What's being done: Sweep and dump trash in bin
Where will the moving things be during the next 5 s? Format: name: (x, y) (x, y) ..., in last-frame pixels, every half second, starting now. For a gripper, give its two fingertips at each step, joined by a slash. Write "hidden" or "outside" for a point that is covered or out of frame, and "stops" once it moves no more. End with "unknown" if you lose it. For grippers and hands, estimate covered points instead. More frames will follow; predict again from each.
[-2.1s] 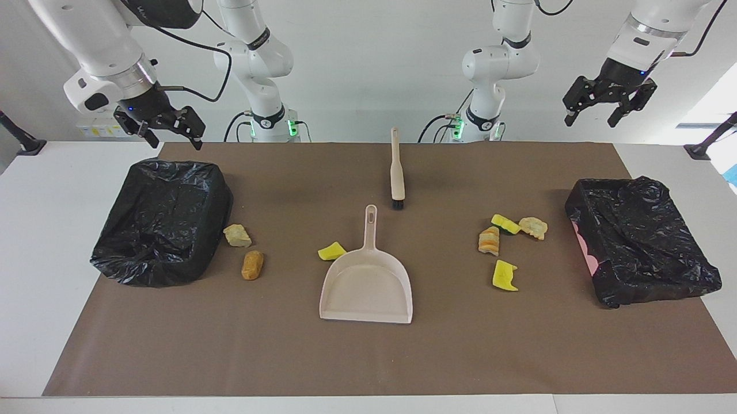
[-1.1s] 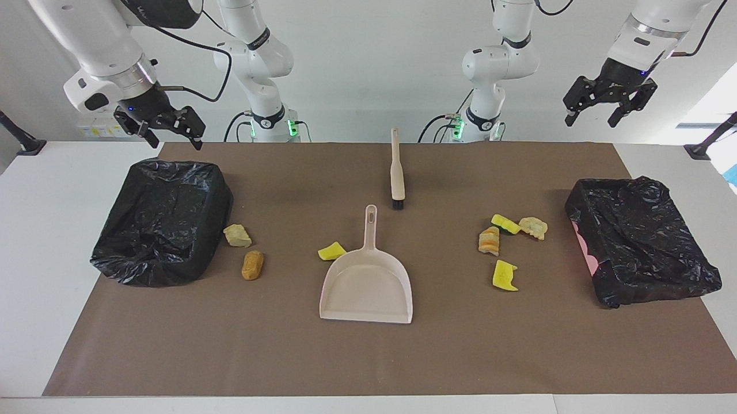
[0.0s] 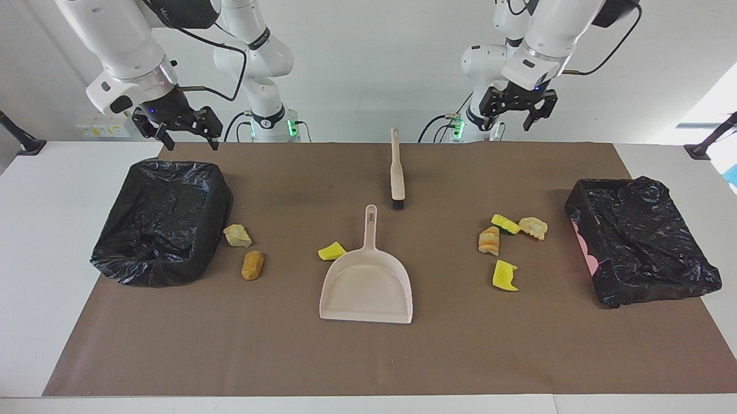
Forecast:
beige hand brush with black bristles: (397, 175) (397, 175) (397, 175) (397, 175) (397, 175) (397, 175) (395, 175) (403, 172) (423, 159) (468, 168) (517, 185)
robot's left gripper: (485, 127)/(522, 128) (428, 133)/(461, 134) (399, 135)/(428, 138) (379, 142)/(406, 144) (381, 146)/(407, 149) (386, 150)/(407, 152) (393, 151)/(402, 152) (402, 146)/(409, 146) (423, 132)/(431, 133) (457, 135)/(465, 135) (509, 153)/(517, 152)
robot's right gripper: (174, 148)/(215, 147) (184, 159)/(225, 158) (207, 176)/(247, 174) (244, 198)/(281, 196) (291, 225)/(327, 224) (320, 226)/(355, 226) (340, 228)/(373, 229) (352, 227)/(383, 230) (355, 230)/(375, 232) (356, 232)/(367, 233) (355, 225)/(367, 225)

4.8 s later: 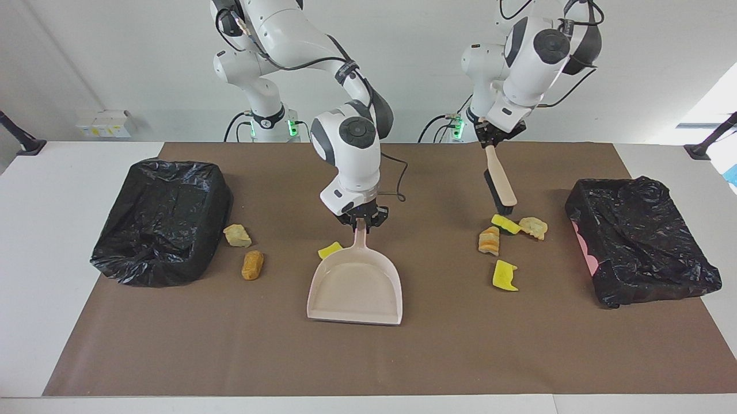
beige dustpan: (355, 282) (369, 268) (383, 251) (391, 234) (390, 225) stops
beige hand brush with black bristles: (499, 179) (545, 194) (559, 202) (541, 205) (526, 207) (518, 208) (520, 214) (486, 216) (444, 213) (414, 202) (450, 206)
yellow and green sponge strip: (506, 224) (506, 224) (506, 224) (498, 222) (484, 220) (470, 219) (469, 219) (445, 221) (409, 227) (379, 207) (380, 211)
orange striped croissant piece: (489, 240) (489, 240) (489, 240) (487, 240) (482, 239) (476, 239) (476, 239) (457, 240) (429, 244) (381, 228) (381, 228)
pale ridged pastry piece: (533, 228) (533, 228) (533, 228) (525, 228) (511, 228) (496, 228) (494, 228) (470, 224) (428, 221) (396, 209) (402, 214)
robot's left gripper: (487, 147)/(495, 146) (535, 162)/(543, 161) (544, 177)/(551, 175) (526, 181)/(533, 179) (500, 184)/(507, 183) (500, 181)/(508, 180) (506, 187)/(513, 186) (476, 190)/(484, 190) (437, 186)/(445, 187) (413, 176)/(420, 178) (444, 175)/(452, 176)
robot's right gripper: (356, 230)/(367, 231) (351, 218)/(363, 216) (346, 214)/(355, 208) (343, 209)/(348, 200) (341, 213)/(345, 204) stops

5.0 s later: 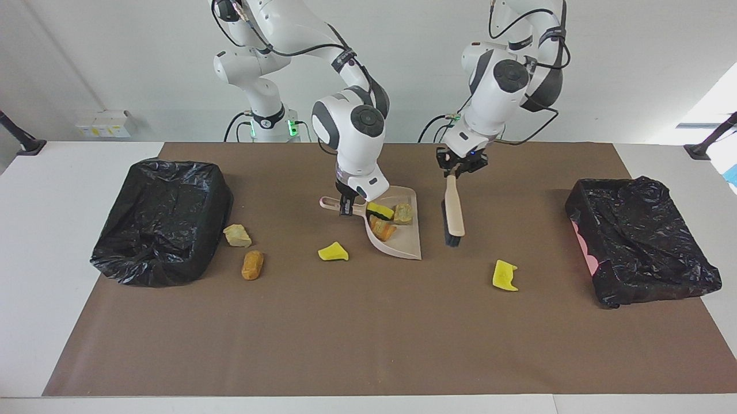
beige hand brush with black bristles: (453, 206) (550, 246) (560, 270) (510, 260) (464, 240) (431, 220) (427, 212) (448, 211) (468, 215) (461, 218) (433, 217)
notched yellow sponge piece: (504, 275) (504, 275) (504, 275) (487, 265) (446, 242) (414, 225) (409, 224) (423, 242) (424, 243) (424, 243) (415, 239)
robot's left gripper: (449, 177)/(458, 178) (542, 212)/(552, 213) (560, 238)/(570, 240) (519, 229)/(528, 233) (469, 207)/(477, 210) (429, 187)/(436, 189) (422, 181)/(430, 182) (448, 167)/(456, 168) (467, 170)/(476, 171) (463, 196)/(471, 197) (432, 188)/(440, 190)

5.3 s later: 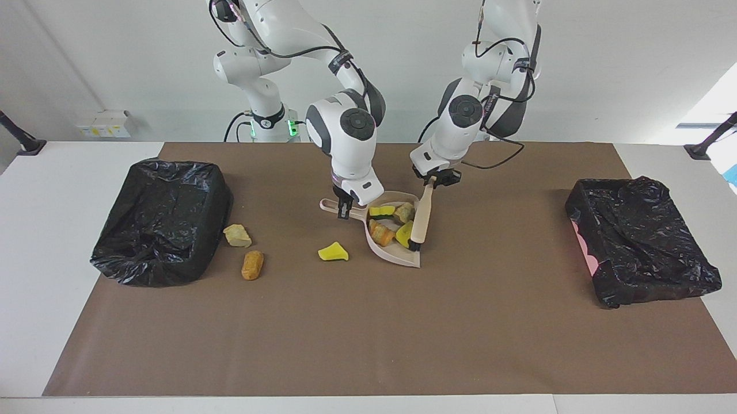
beige dustpan: (389, 227) (389, 226) (389, 224) (380, 221) (355, 217) (303, 209) (234, 203) (175, 197) (136, 198) (119, 189) (106, 174)
beige hand brush with black bristles: (423, 213) (431, 210) (440, 201) (459, 185) (466, 172) (425, 174) (398, 178) stops
yellow and green sponge strip: (381, 213) (382, 213) (381, 212) (371, 211) (345, 208) (293, 200) (226, 193) (167, 187) (136, 188) (136, 192) (149, 199)
orange striped croissant piece: (381, 233) (381, 233) (382, 232) (372, 231) (345, 228) (293, 222) (224, 214) (165, 208) (137, 210) (146, 216) (150, 221)
pale ridged pastry piece: (404, 214) (404, 213) (403, 211) (394, 206) (369, 200) (320, 192) (255, 186) (198, 183) (166, 187) (165, 189) (181, 193)
notched yellow sponge piece: (405, 233) (411, 236) (417, 236) (411, 232) (387, 226) (335, 219) (264, 214) (205, 210) (175, 216) (176, 220) (183, 221)
robot's left gripper: (426, 185)/(434, 187) (433, 180)/(441, 182) (437, 174)/(446, 176) (459, 150)/(468, 151) (461, 140)/(470, 140) (415, 146)/(424, 146) (390, 153)/(397, 153) (385, 153)/(393, 153) (385, 153)/(393, 153) (387, 155)/(394, 155) (380, 157)/(401, 157)
robot's right gripper: (343, 219)/(345, 209) (343, 219)/(345, 209) (341, 219)/(342, 210) (334, 226)/(334, 216) (303, 220)/(303, 210) (246, 217)/(247, 206) (175, 204)/(177, 193) (105, 191)/(109, 181) (68, 187)/(73, 176) (48, 173)/(52, 161) (35, 150)/(40, 138)

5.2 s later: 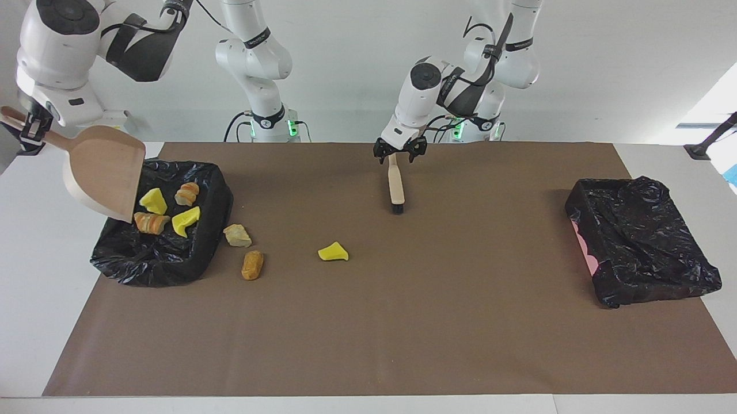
beige dustpan: (101, 168) (146, 177) (218, 196) (282, 225) (326, 252) (356, 265) (381, 276) (394, 282) stops
robot's left gripper: (382, 163)/(409, 162) (420, 182)/(448, 179) (479, 185)/(511, 183) (525, 172)/(560, 173) (552, 149)/(592, 148) (555, 148)/(595, 148) (571, 138)/(612, 139) (576, 136)/(618, 137) (569, 137)/(609, 138) stops
robot's right gripper: (34, 141)/(39, 129) (81, 156)/(86, 144) (163, 177)/(167, 166) (230, 202)/(236, 192) (283, 218)/(292, 210) (331, 219)/(342, 214) (370, 225)/(382, 224) (382, 233)/(403, 232) (379, 208)/(411, 207) (383, 169)/(414, 168) (380, 150)/(408, 147)

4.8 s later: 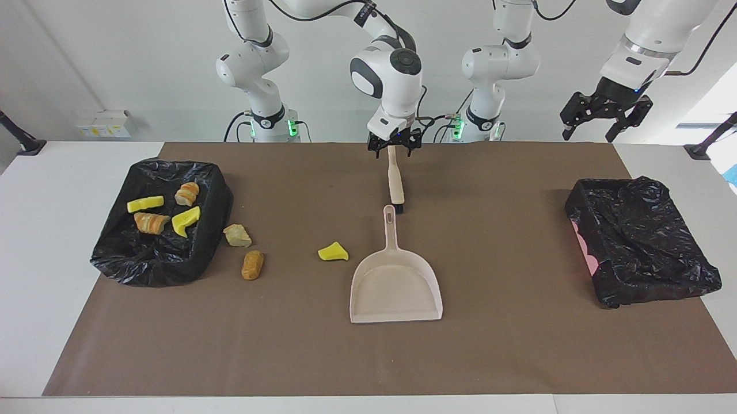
beige hand brush with black bristles: (395, 178) (395, 178) (395, 178) (392, 178) (363, 185) (317, 198) (261, 209) (236, 215) (234, 219) (274, 224) (303, 223)
pale yellow bread chunk: (237, 236) (237, 236) (237, 236) (237, 236) (237, 236) (237, 236) (237, 236) (237, 236) (242, 237) (284, 243) (318, 238)
small brown bread roll: (252, 265) (252, 265) (252, 265) (252, 265) (252, 265) (252, 265) (252, 265) (252, 265) (254, 265) (268, 270) (268, 271)
robot's left gripper: (568, 137)/(608, 139) (567, 136)/(607, 137) (567, 136)/(608, 137) (568, 136)/(608, 138) (568, 144)/(609, 145) (511, 168)/(550, 170) (451, 192)/(488, 193) (388, 225)/(421, 225) (373, 226)/(404, 226) (381, 228)/(397, 228) (403, 220)/(414, 220)
robot's right gripper: (379, 156)/(407, 154) (377, 154)/(404, 152) (379, 155)/(398, 154) (384, 154)/(391, 154) (364, 156)/(372, 157) (319, 170)/(327, 172) (265, 179)/(273, 182) (236, 177)/(245, 180) (241, 190)/(249, 192) (276, 195)/(284, 196) (302, 191)/(310, 190)

